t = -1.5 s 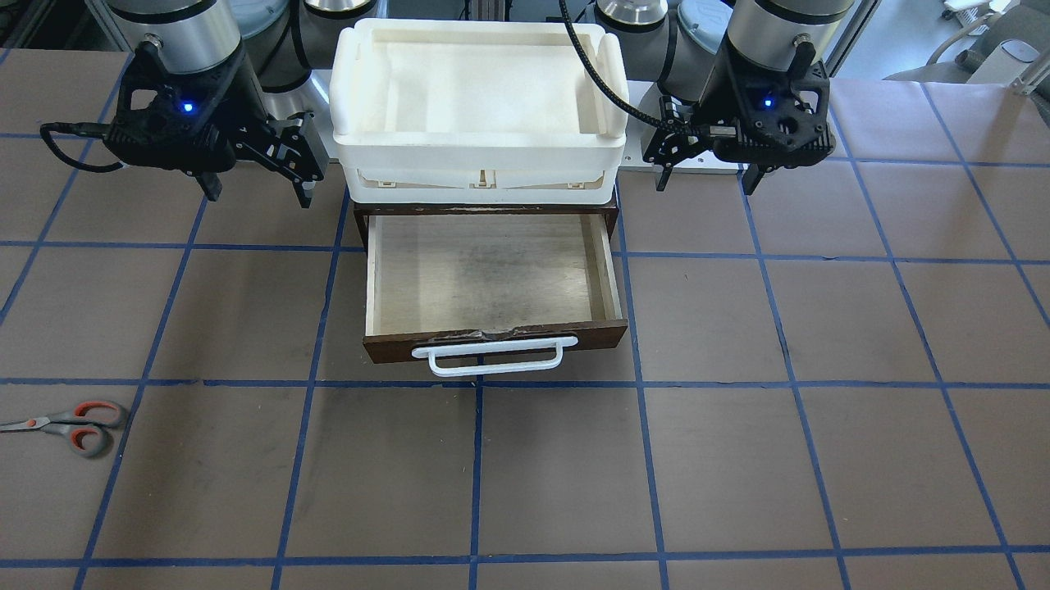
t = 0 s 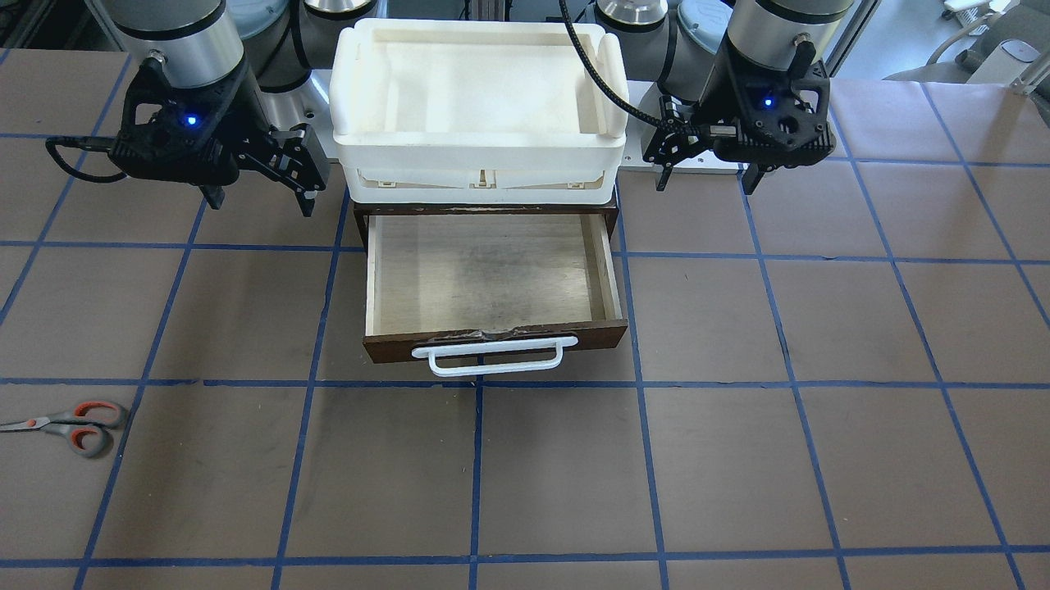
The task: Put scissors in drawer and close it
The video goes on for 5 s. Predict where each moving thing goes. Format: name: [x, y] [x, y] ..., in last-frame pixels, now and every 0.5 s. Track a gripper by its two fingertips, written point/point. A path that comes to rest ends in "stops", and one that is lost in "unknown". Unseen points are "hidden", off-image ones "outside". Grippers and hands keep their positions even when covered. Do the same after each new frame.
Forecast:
left gripper: [217, 208]/[307, 215] [217, 211]/[308, 217] [218, 213]/[309, 220] [217, 215]/[309, 221] [216, 215]/[307, 221] [215, 215]/[306, 221] [197, 223]/[289, 224] [160, 239]/[256, 230] [124, 255]/[223, 236] [87, 300]/[175, 266] [50, 355]/[123, 304]

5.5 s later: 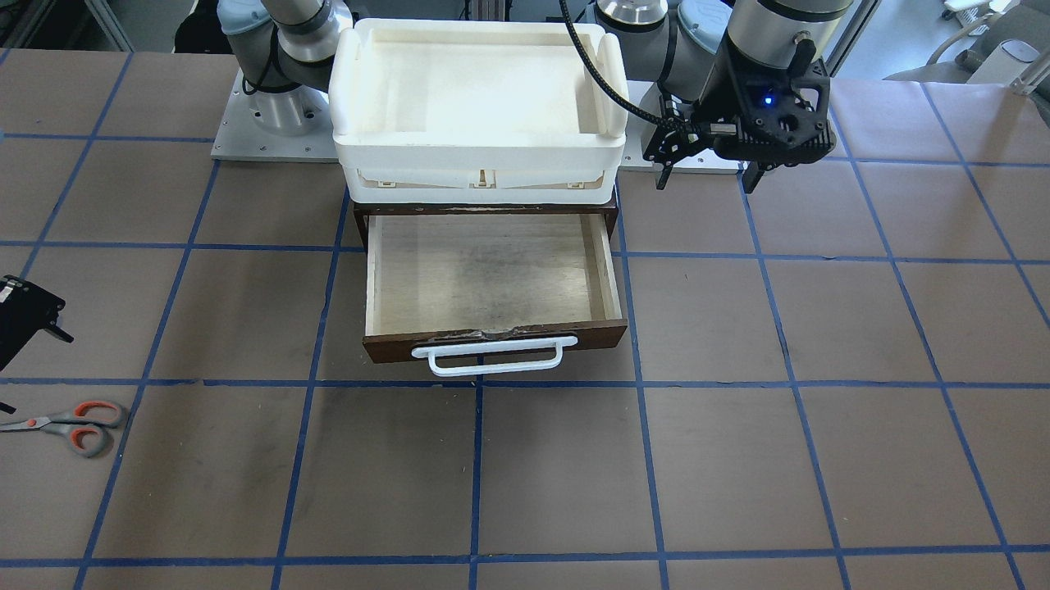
left gripper: [13, 410]/[71, 341] [12, 428]/[58, 358] [10, 445]/[45, 375] [11, 459]/[40, 389] [13, 468]/[41, 398] [16, 477]/[42, 408] [21, 468]/[41, 413] [26, 454]/[39, 417] [25, 445]/[36, 418] [27, 436]/[36, 418] [41, 427]/[49, 409]

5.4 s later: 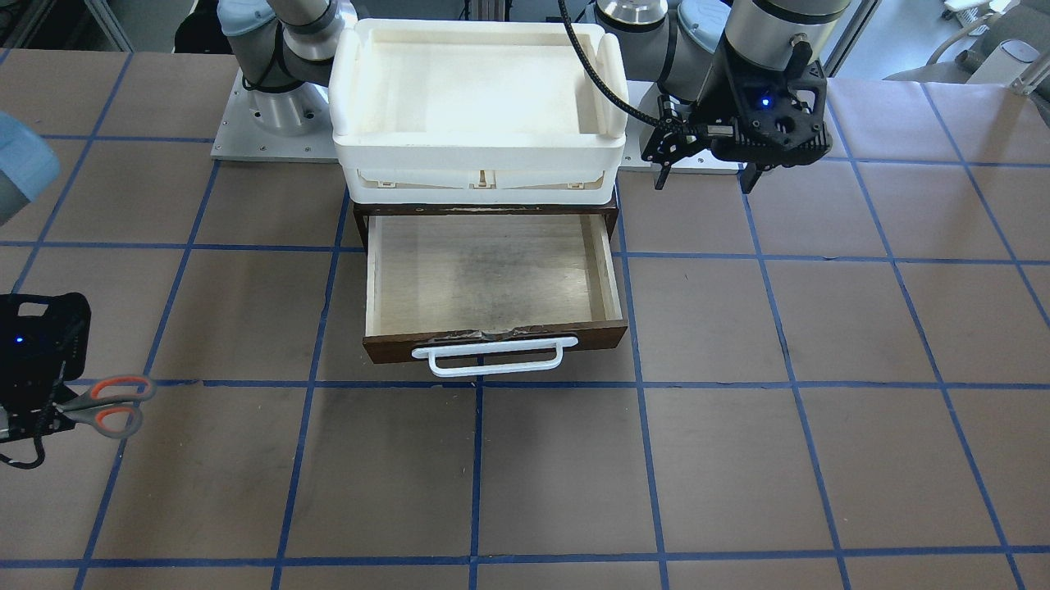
orange-handled scissors: [84, 406] [130, 392] [264, 346] [407, 298] [491, 273] [495, 281] [499, 288] stops
left gripper: [51, 421]/[59, 403] [93, 408]/[99, 390] [238, 360]/[242, 344] [394, 309]/[396, 294] [486, 284]/[486, 269] [491, 293]/[491, 276] [496, 302]/[496, 283] [439, 304]/[464, 283] [354, 304]/[416, 280] [271, 296]/[363, 272] [197, 258]/[295, 249]
right gripper: [658, 188]/[746, 193] [658, 188]/[746, 193] [658, 188]/[746, 193] [658, 187]/[746, 192] [658, 187]/[746, 192] [658, 188]/[746, 193] [658, 188]/[746, 193] [654, 210]/[745, 214] [649, 242]/[742, 245] [637, 285]/[727, 287] [597, 373]/[661, 373]

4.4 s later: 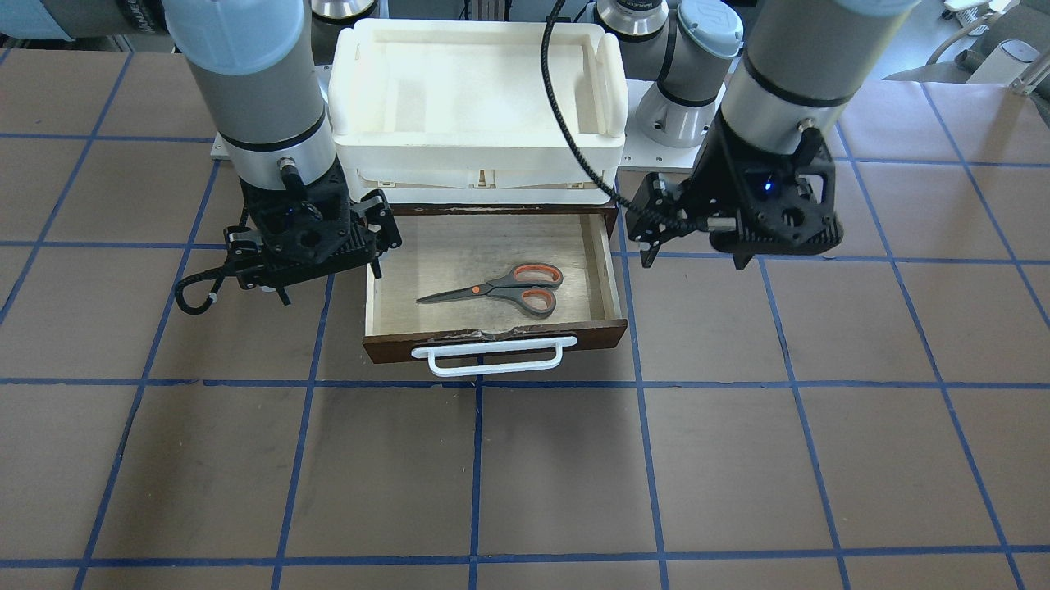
left gripper: [285, 303]/[377, 277] [212, 266]/[309, 254] [146, 231]/[247, 232] [162, 226]/[263, 227] [179, 221]/[279, 222] [182, 217]/[281, 219] [176, 212]/[274, 217] stops
right gripper: [645, 267]/[740, 269] [605, 355]/[674, 356] [567, 436]/[613, 436] [564, 440]/[609, 440] [561, 443]/[604, 443] [551, 441]/[593, 441] [538, 436]/[579, 436] [527, 430]/[566, 430] [528, 422]/[565, 422] [529, 414]/[563, 414] [532, 401]/[564, 401]

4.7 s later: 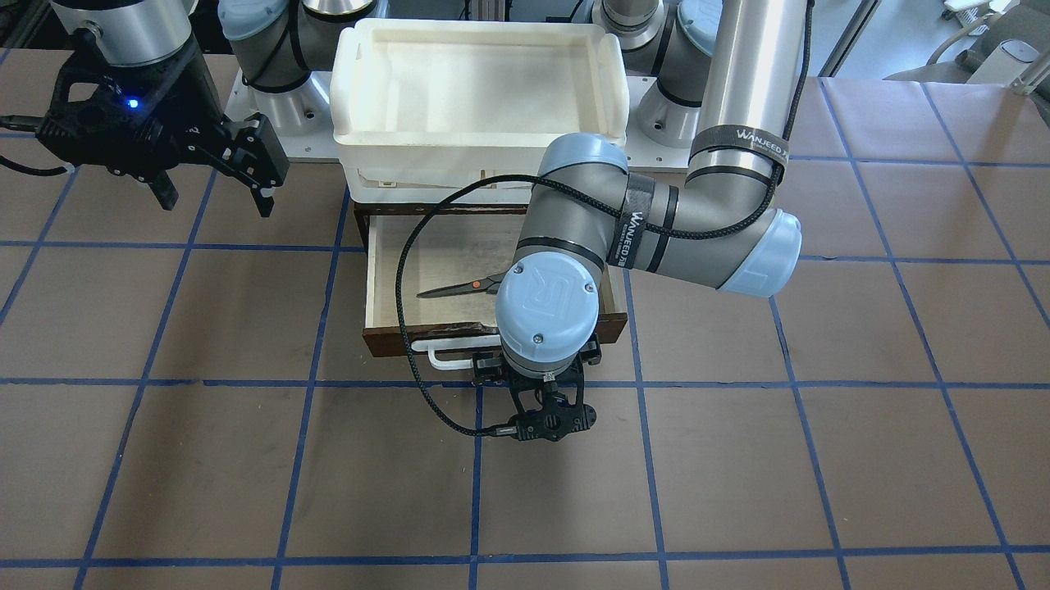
orange-handled scissors: [500, 285] [500, 275] [499, 264] [499, 253] [499, 247] hidden hidden hidden hidden hidden hidden
wooden drawer with white handle: [492, 284] [492, 274] [492, 264] [491, 254] [490, 245] [489, 234] [487, 223] [487, 219] stops
right gripper: [530, 411]/[563, 411] [533, 396]/[565, 396] [535, 381]/[567, 381] [536, 367]/[568, 367] [535, 350]/[566, 350] [531, 331]/[562, 331] [527, 311]/[558, 311] [527, 306]/[558, 306] [527, 302]/[558, 302] [535, 297]/[568, 298] [576, 293]/[621, 295]

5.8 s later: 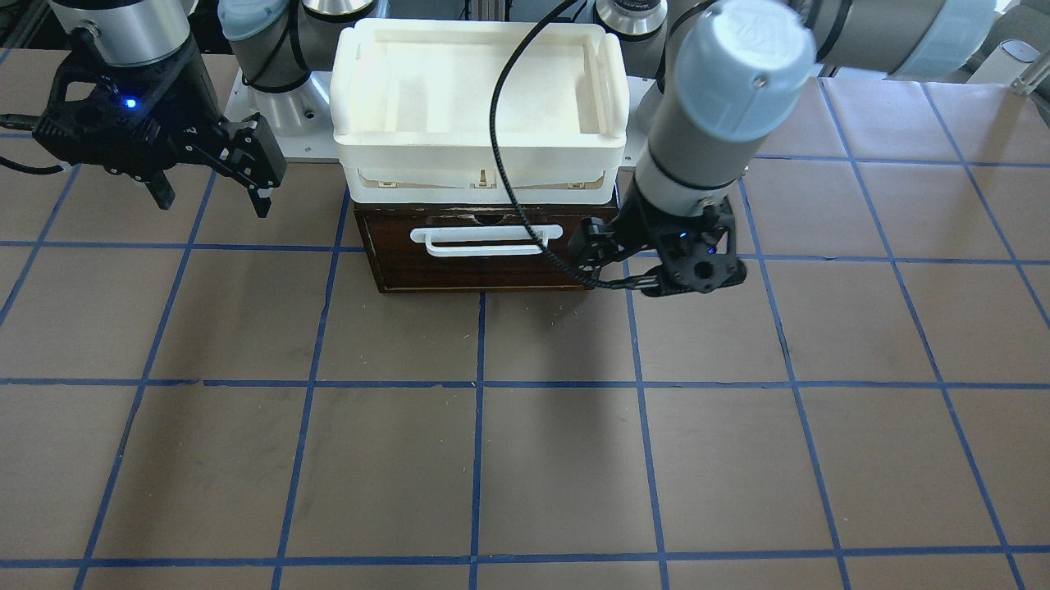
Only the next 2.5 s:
right gripper: [640, 285]/[702, 290] [664, 233]/[736, 230] [686, 186]/[768, 176] [692, 199]/[775, 189] [692, 202]/[779, 195] [692, 201]/[781, 198]

